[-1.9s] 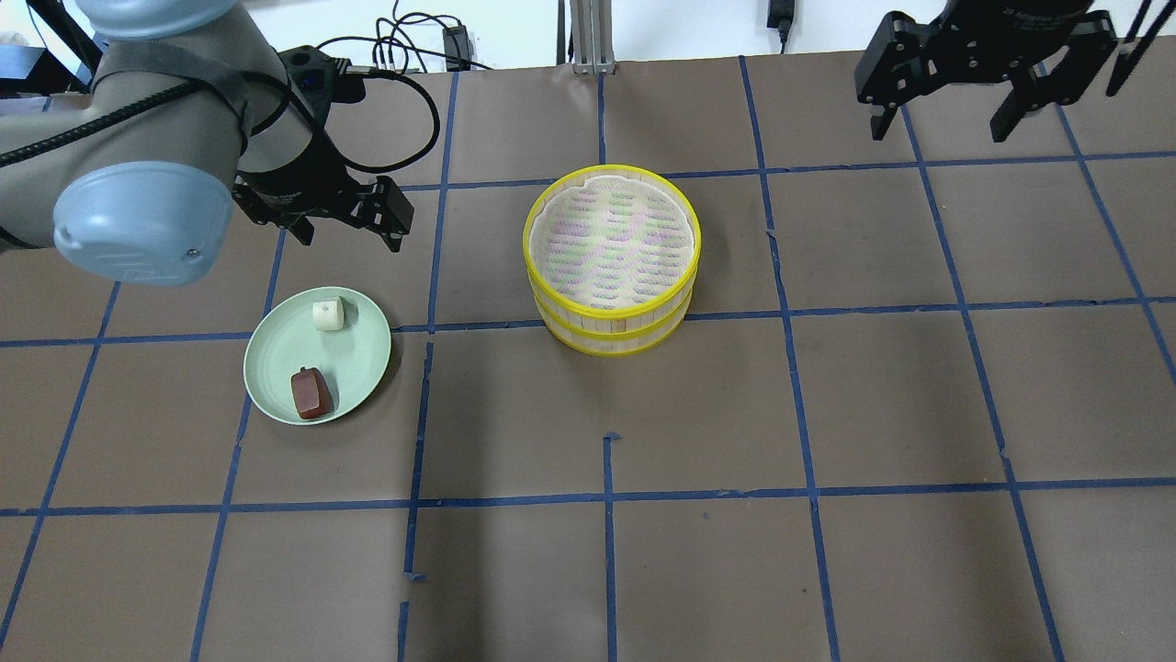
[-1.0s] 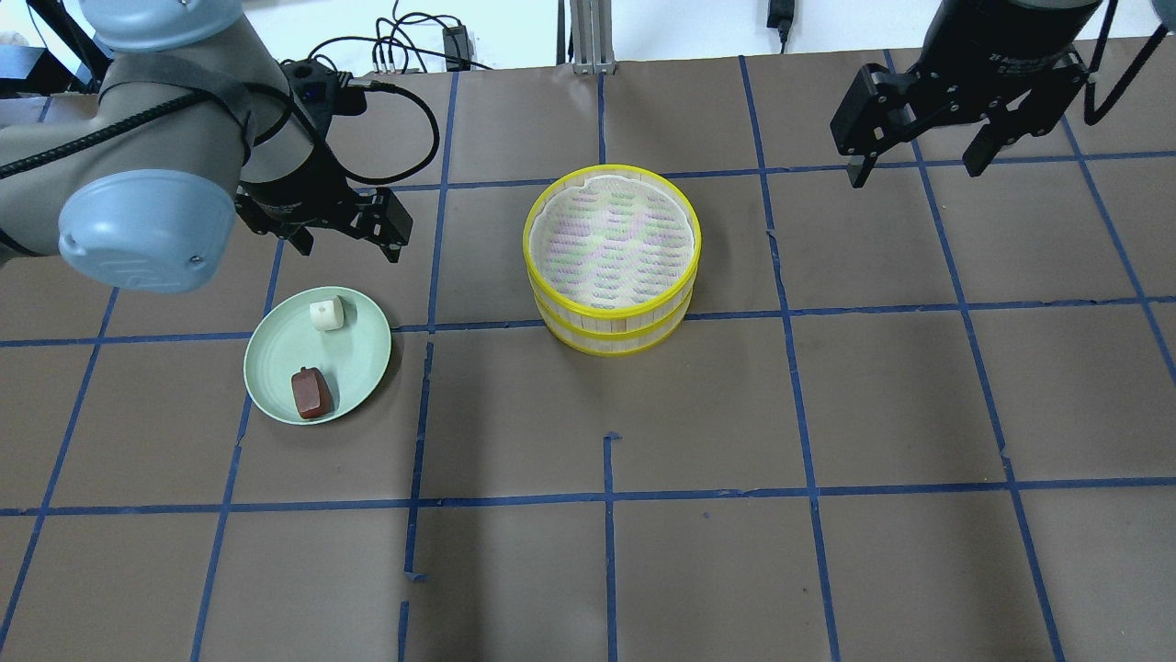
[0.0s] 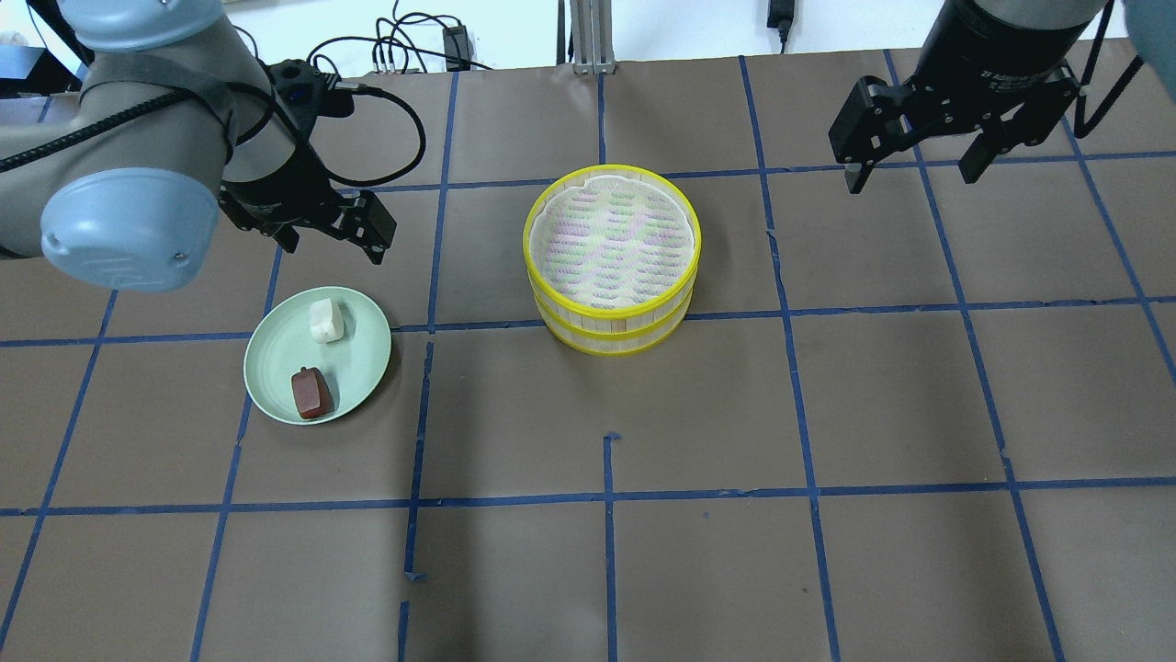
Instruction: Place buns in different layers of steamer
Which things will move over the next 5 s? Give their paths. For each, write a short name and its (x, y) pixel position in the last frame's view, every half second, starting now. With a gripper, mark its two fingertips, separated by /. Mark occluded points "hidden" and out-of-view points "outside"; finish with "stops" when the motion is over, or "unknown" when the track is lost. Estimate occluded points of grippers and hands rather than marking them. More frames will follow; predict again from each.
white bun: (327, 318) (326, 322) (326, 326) (323, 323) (316, 299) (308, 275) (348, 242) (407, 228) (452, 230) (519, 235) (586, 239)
yellow-rimmed steamer tray: (612, 250) (612, 250) (612, 250) (612, 250) (612, 250) (612, 250) (603, 257) (613, 249) (687, 232) (761, 228) (834, 224)
robot's left gripper: (297, 249)/(376, 258) (252, 295)/(321, 309) (284, 307)/(347, 315) (303, 324)/(363, 329) (315, 325)/(341, 328) (305, 276)/(313, 277) (344, 239)/(350, 240) (404, 220)/(410, 220) (452, 224)/(458, 224) (558, 240)/(563, 238) (581, 254)/(611, 242)
robot's right gripper: (853, 186)/(958, 177) (821, 175)/(920, 174) (716, 193)/(795, 195) (681, 222)/(752, 226) (668, 234)/(736, 238) (683, 245)/(709, 246) (687, 254)/(693, 254) (694, 245)/(700, 245) (775, 222)/(782, 222) (928, 203)/(935, 202) (958, 202)/(966, 201)

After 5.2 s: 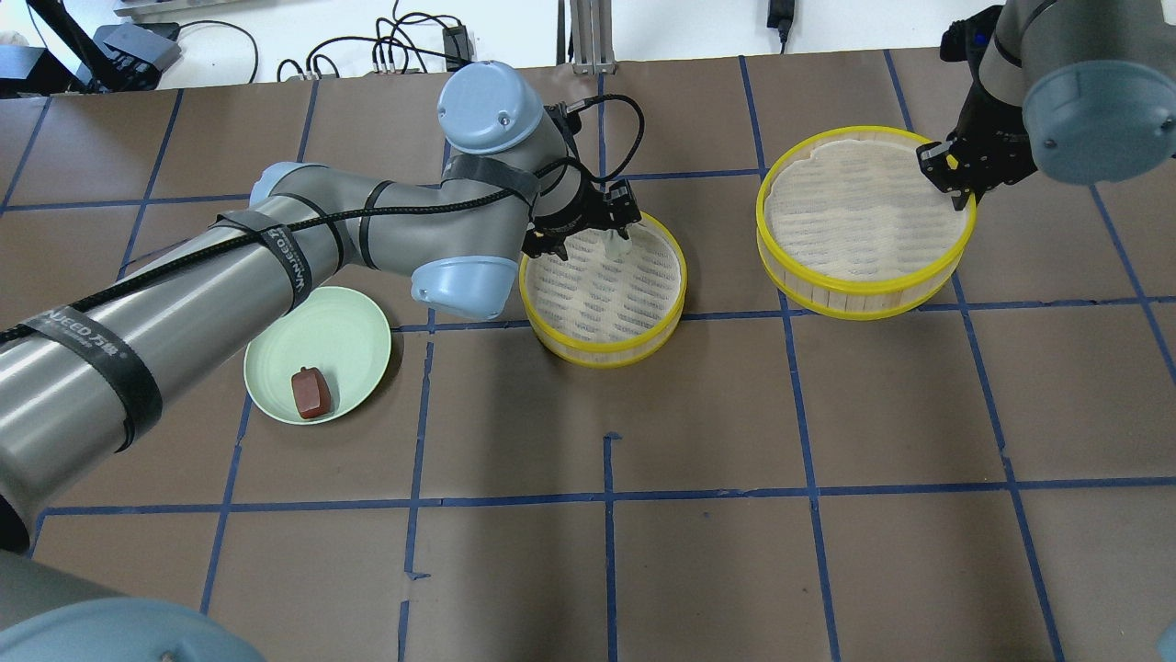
white bun: (614, 241) (595, 263) (573, 278) (573, 278) (573, 278) hidden hidden hidden hidden hidden hidden
brown bun: (311, 392) (311, 392) (311, 392) (311, 392) (311, 392) (311, 392) (309, 393) (302, 361) (289, 278) (296, 227) (332, 215)
yellow-rimmed steamer tray: (865, 222) (863, 225) (861, 226) (798, 225) (700, 235) (638, 254) (617, 259) (610, 259) stops
robot's left gripper: (571, 252)/(619, 235) (556, 249)/(621, 231) (464, 222)/(531, 218) (328, 287)/(394, 290) (248, 359)/(313, 362) (263, 386)/(325, 384) (271, 389)/(330, 385) (300, 382)/(318, 381) (292, 277)/(300, 278) (299, 220)/(306, 221) (314, 202)/(321, 203)
robot's right gripper: (958, 203)/(966, 202) (956, 205)/(964, 204) (953, 208)/(961, 207) (912, 208)/(919, 207) (780, 235)/(787, 236) (722, 258)/(729, 259) (700, 267)/(707, 268) (694, 269)/(700, 270) (690, 268)/(697, 269) (687, 266)/(693, 267) (680, 268)/(686, 269)

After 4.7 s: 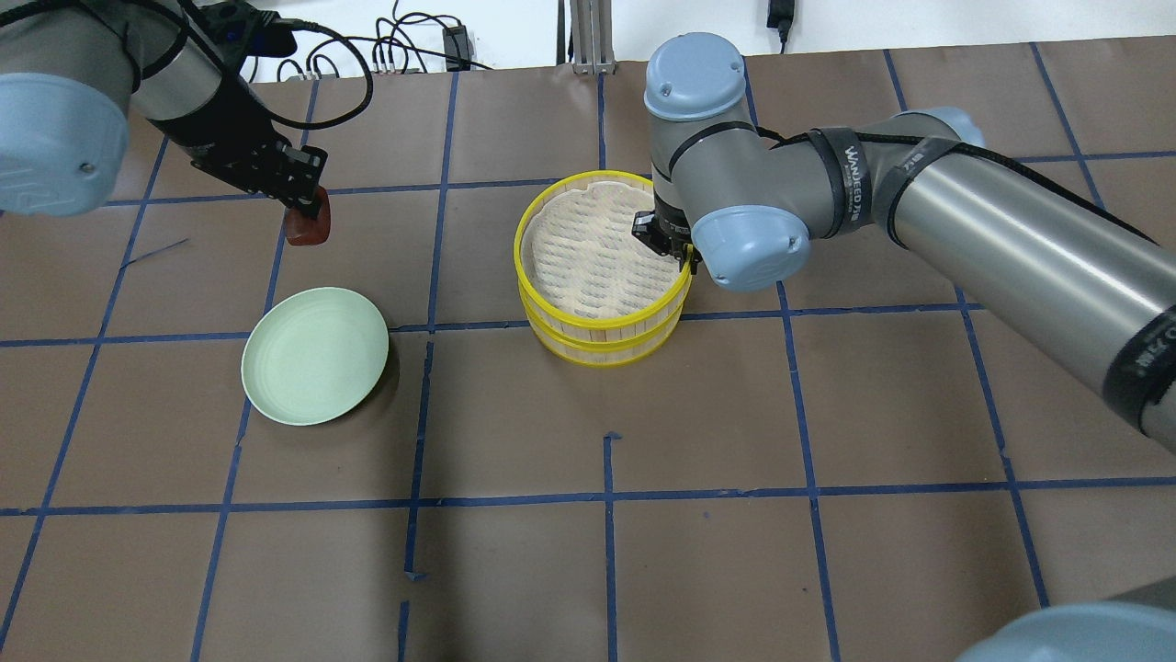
brown bun: (307, 217) (343, 214) (380, 211) (469, 213) (582, 219) (578, 233) (556, 231) stops
robot's left gripper: (308, 211)/(316, 212) (315, 201)/(322, 202) (358, 200)/(366, 201) (471, 198)/(479, 198) (586, 206)/(593, 204) (579, 212)/(630, 201) (566, 209)/(640, 195) (468, 175)/(542, 181) (299, 194)/(372, 209) (247, 203)/(327, 221) (278, 223)/(362, 238)
robot's right gripper: (686, 266)/(692, 267) (679, 269)/(686, 271) (680, 248)/(725, 253) (732, 211)/(805, 217) (806, 186)/(884, 187) (841, 182)/(921, 182) (844, 184)/(923, 184) (842, 185)/(921, 185) (838, 177)/(919, 179) (819, 182)/(910, 189) (762, 193)/(859, 191)

